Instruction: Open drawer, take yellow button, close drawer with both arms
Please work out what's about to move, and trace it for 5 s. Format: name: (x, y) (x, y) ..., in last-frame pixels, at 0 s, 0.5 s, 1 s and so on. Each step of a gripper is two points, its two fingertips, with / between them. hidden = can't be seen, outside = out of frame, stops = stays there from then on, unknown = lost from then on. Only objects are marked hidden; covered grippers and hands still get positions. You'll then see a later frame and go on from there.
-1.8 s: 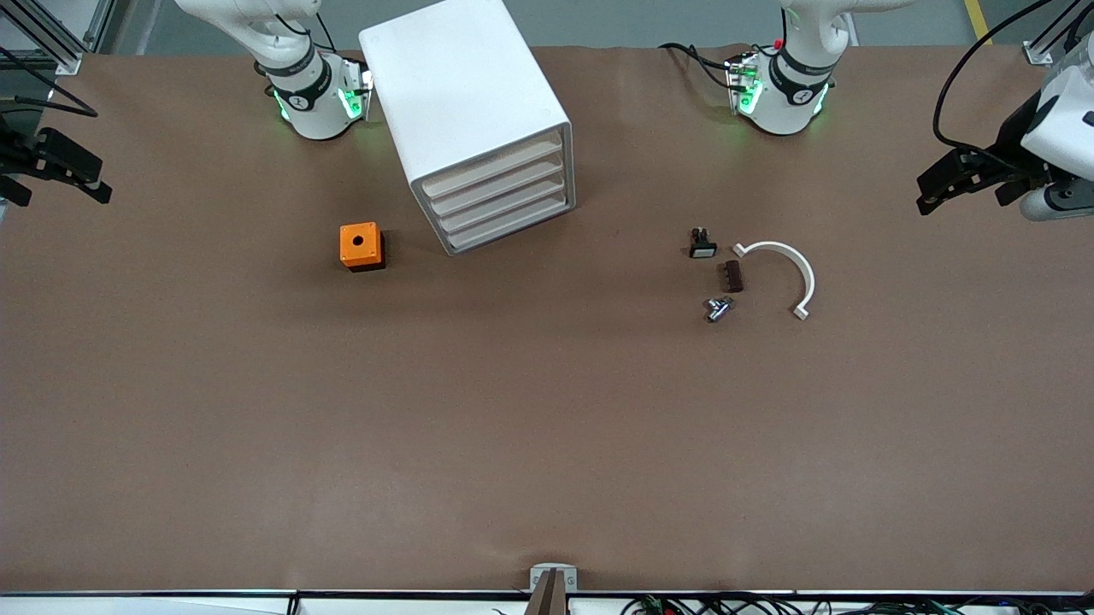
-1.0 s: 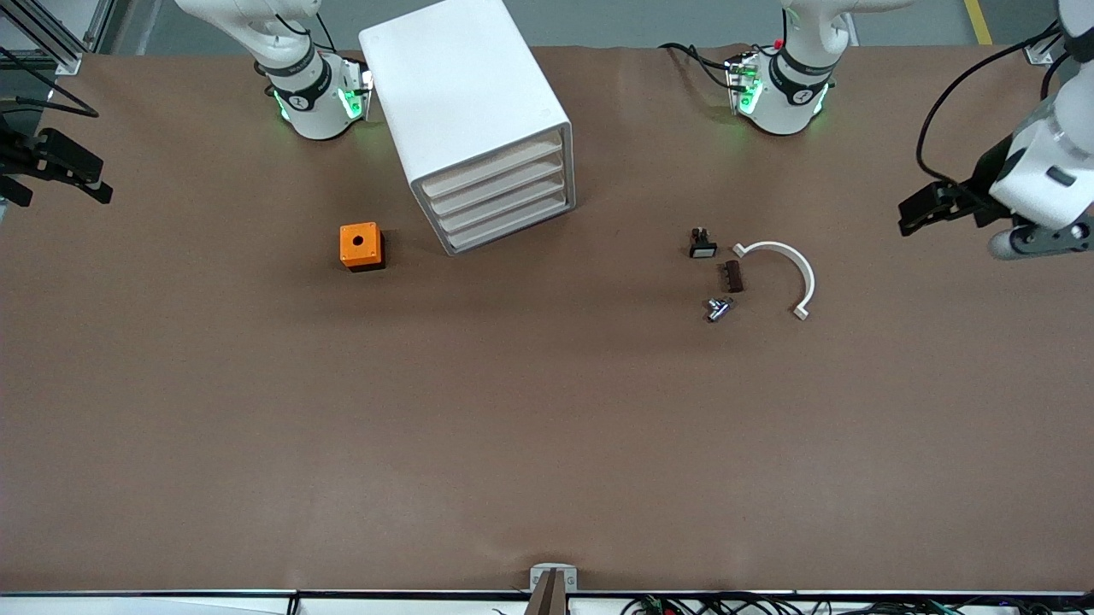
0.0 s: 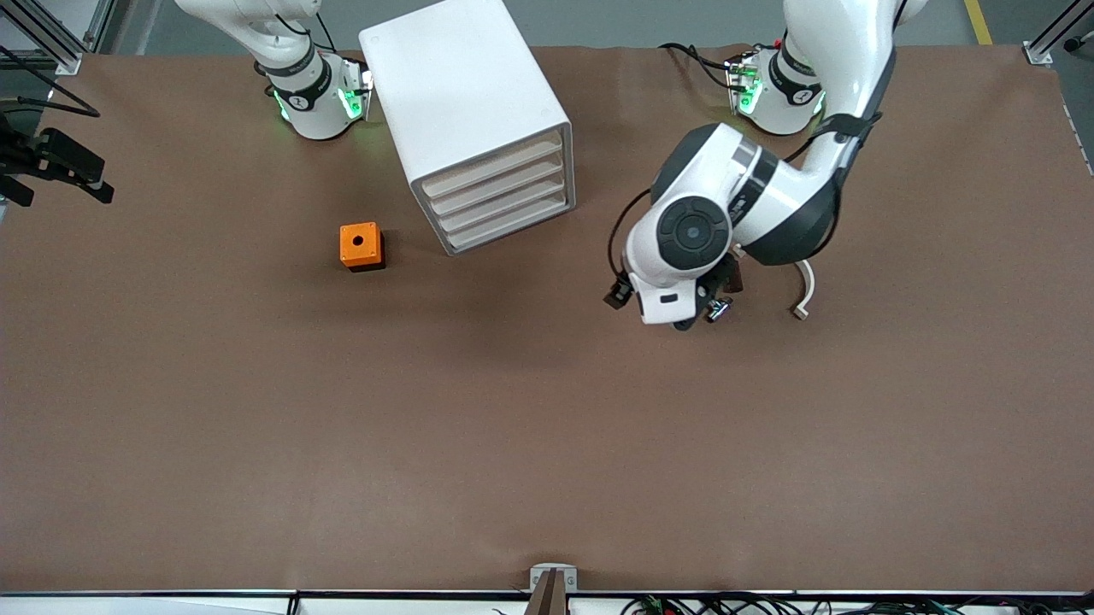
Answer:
white drawer: (470, 103) (470, 103) (470, 103) (470, 103) (482, 133) (497, 172) (505, 196) stops
yellow push button: hidden hidden hidden hidden hidden (500, 198) (507, 223) stops
robot's left gripper: (617, 289)/(649, 245) (554, 248)/(556, 198) (519, 208)/(509, 166) (513, 180)/(507, 154) (510, 166)/(508, 160) (543, 230)/(541, 224) (551, 266)/(545, 246) (609, 320)/(594, 277) (654, 346)/(653, 294) (661, 347)/(687, 300) (626, 326)/(667, 293)
robot's right gripper: (34, 200)/(108, 196) (33, 201)/(108, 195) (38, 202)/(111, 195) (25, 201)/(99, 196) (27, 227)/(102, 223) (65, 286)/(133, 282) (132, 267)/(185, 283) (299, 223)/(343, 261) (439, 195)/(473, 237) (490, 203)/(518, 245) (499, 207)/(525, 248)

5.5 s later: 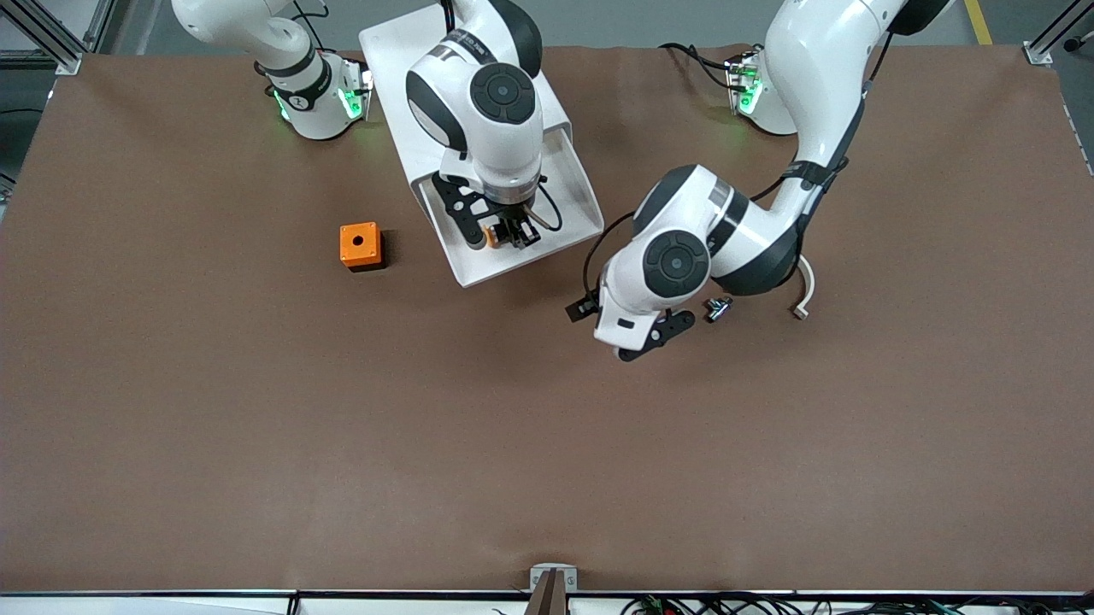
white drawer: (506, 200) (500, 183) (493, 167) (481, 133) (470, 103) stops
yellow push button: (508, 227) (398, 257) (289, 287) (213, 328) (182, 367) (195, 381) (201, 385) stops
robot's left gripper: (581, 309)/(625, 284) (558, 271)/(603, 249) (534, 249)/(578, 227) (503, 208)/(544, 185) (494, 193)/(535, 171) (531, 251)/(570, 224) (653, 330)/(696, 299) (808, 328)/(860, 297) (906, 278)/(972, 256) (953, 202)/(1026, 191) (942, 191)/(1015, 181)
robot's right gripper: (505, 219)/(519, 242) (487, 222)/(501, 240) (319, 258)/(341, 271) (198, 327)/(222, 333) (177, 361)/(198, 364) (190, 381)/(210, 381) (172, 384)/(213, 383) (112, 344)/(165, 347) (81, 285)/(144, 284) (63, 264)/(130, 263) (34, 235)/(106, 235)

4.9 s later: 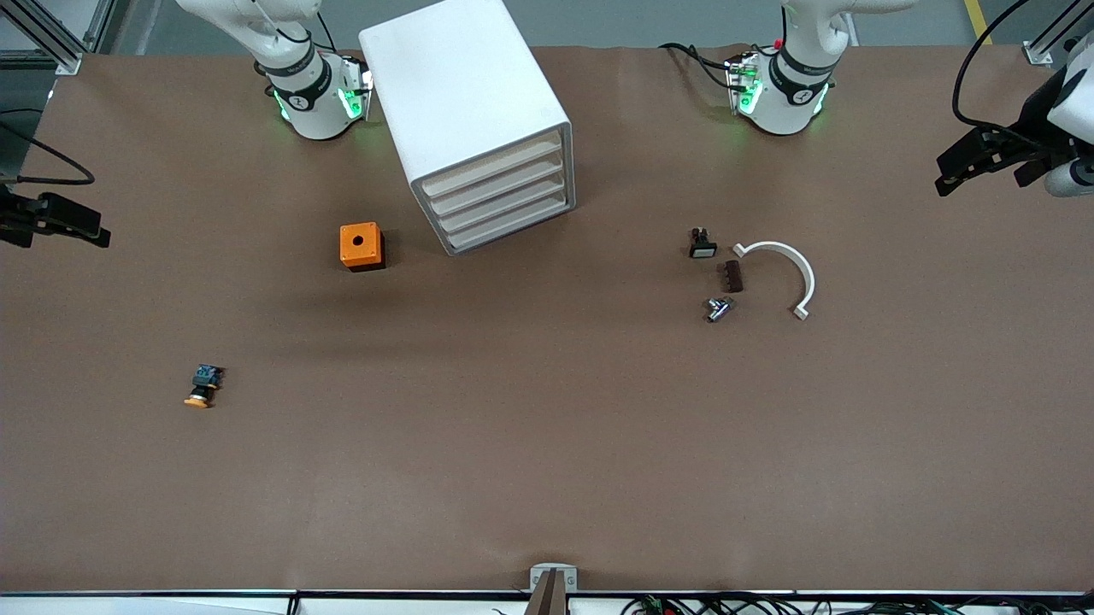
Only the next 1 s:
robot's right gripper: (34, 240)/(105, 240) (36, 213)/(108, 210) (44, 192)/(114, 190)

